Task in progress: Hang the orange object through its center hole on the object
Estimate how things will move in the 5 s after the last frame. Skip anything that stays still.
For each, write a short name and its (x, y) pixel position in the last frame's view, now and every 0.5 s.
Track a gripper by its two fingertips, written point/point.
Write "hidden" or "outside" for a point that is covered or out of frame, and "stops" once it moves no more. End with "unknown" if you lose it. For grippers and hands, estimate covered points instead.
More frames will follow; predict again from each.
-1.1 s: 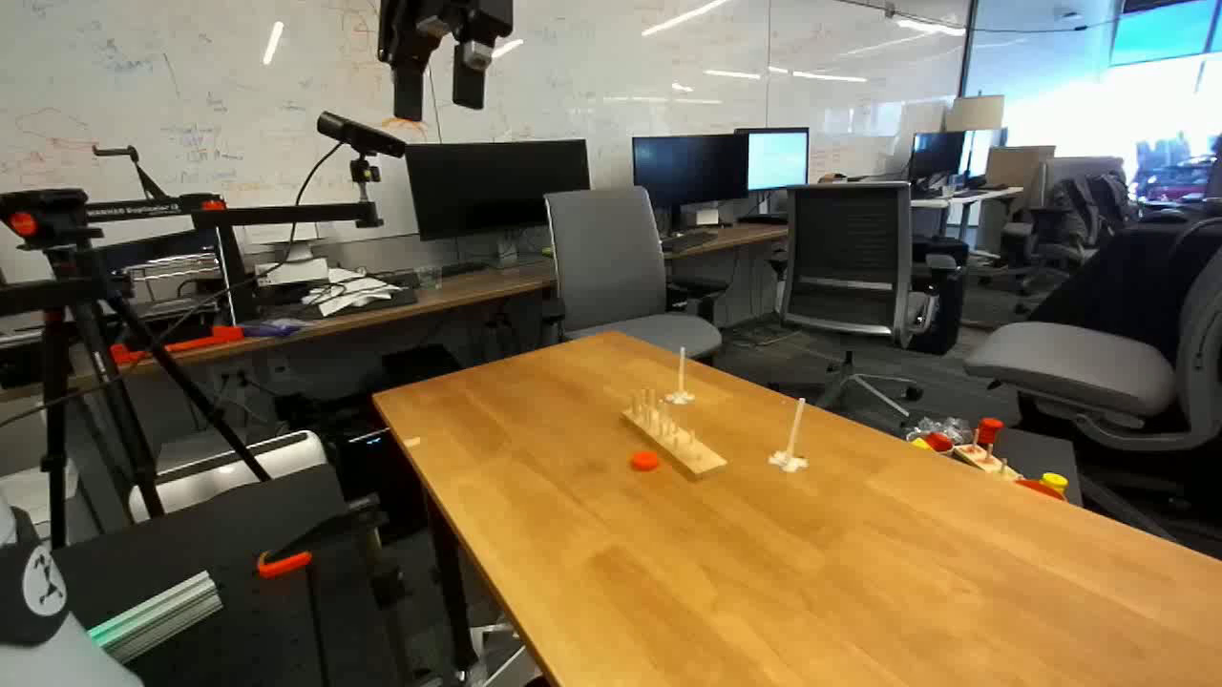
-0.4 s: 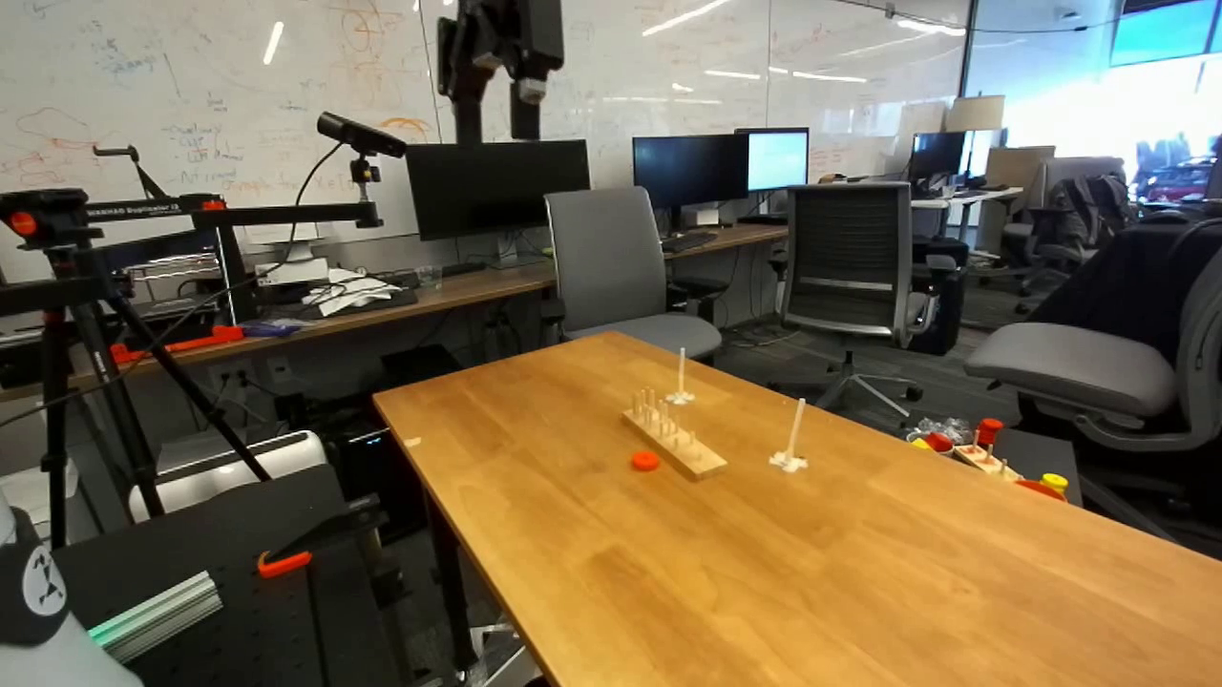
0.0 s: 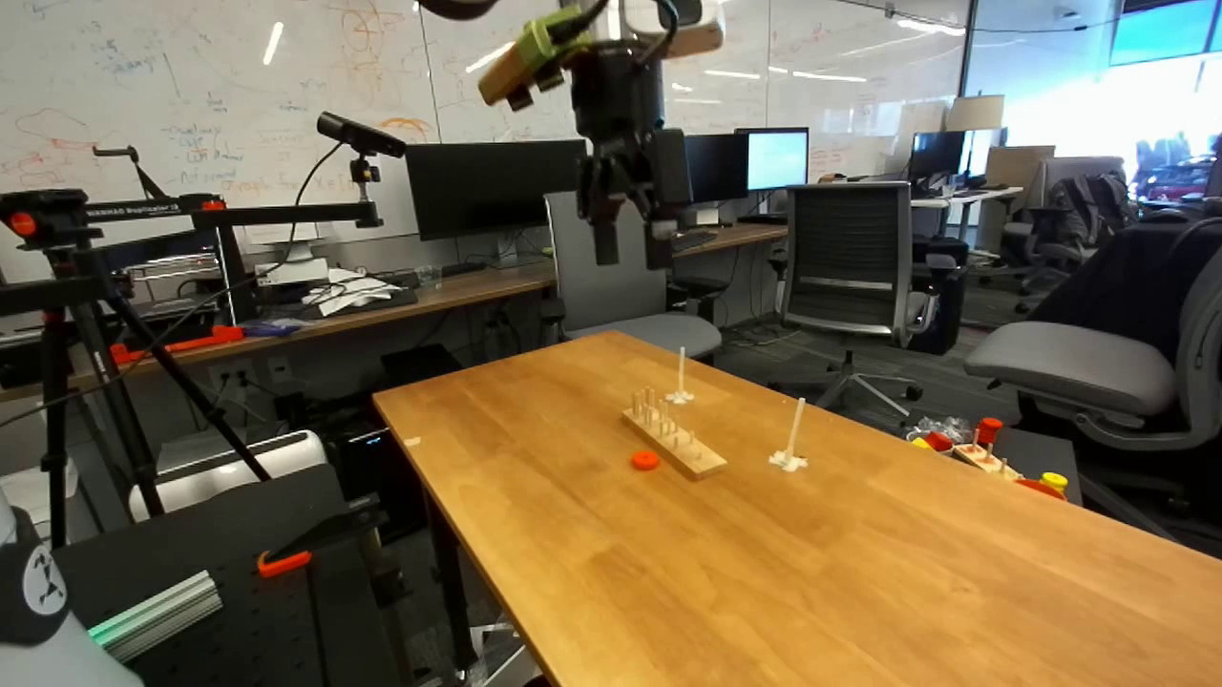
orange ring: (645, 460) (645, 460) (645, 460) (645, 460) (645, 460) (645, 460) (645, 460) (645, 460) (647, 459) (655, 454) (672, 434)
gripper: (664, 272)/(614, 269) (688, 339)/(643, 329) (677, 399)/(639, 380) (659, 454)/(629, 431) (668, 463)/(640, 440) (665, 461)/(642, 436) (661, 464)/(640, 438) (656, 475)/(637, 450) (654, 465)/(644, 453) (663, 462)/(653, 450) (680, 440)/(670, 429)

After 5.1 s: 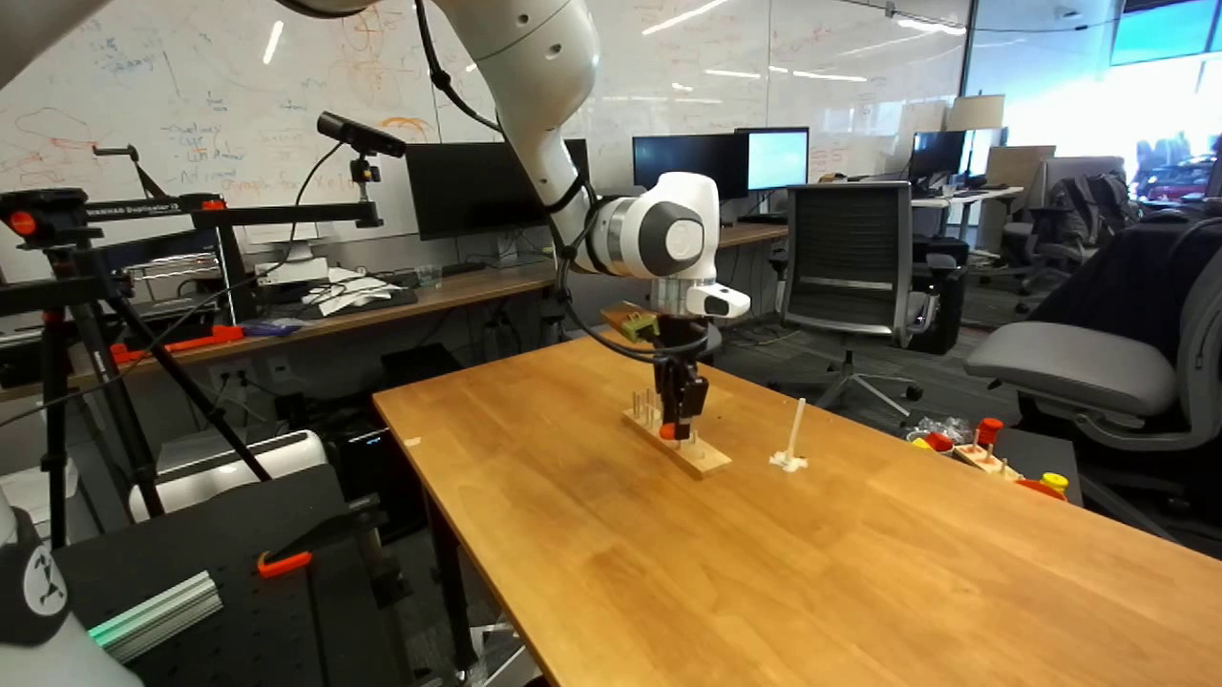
gripper: (682, 437)/(671, 427) (685, 432)/(674, 422) (683, 442)/(672, 431) (686, 438)/(675, 428) (690, 436)/(679, 426) (690, 437)/(679, 426) (689, 437)/(678, 426) (689, 439)/(678, 428) (690, 458)/(679, 446) (695, 442)/(673, 420) (687, 314)/(655, 309)

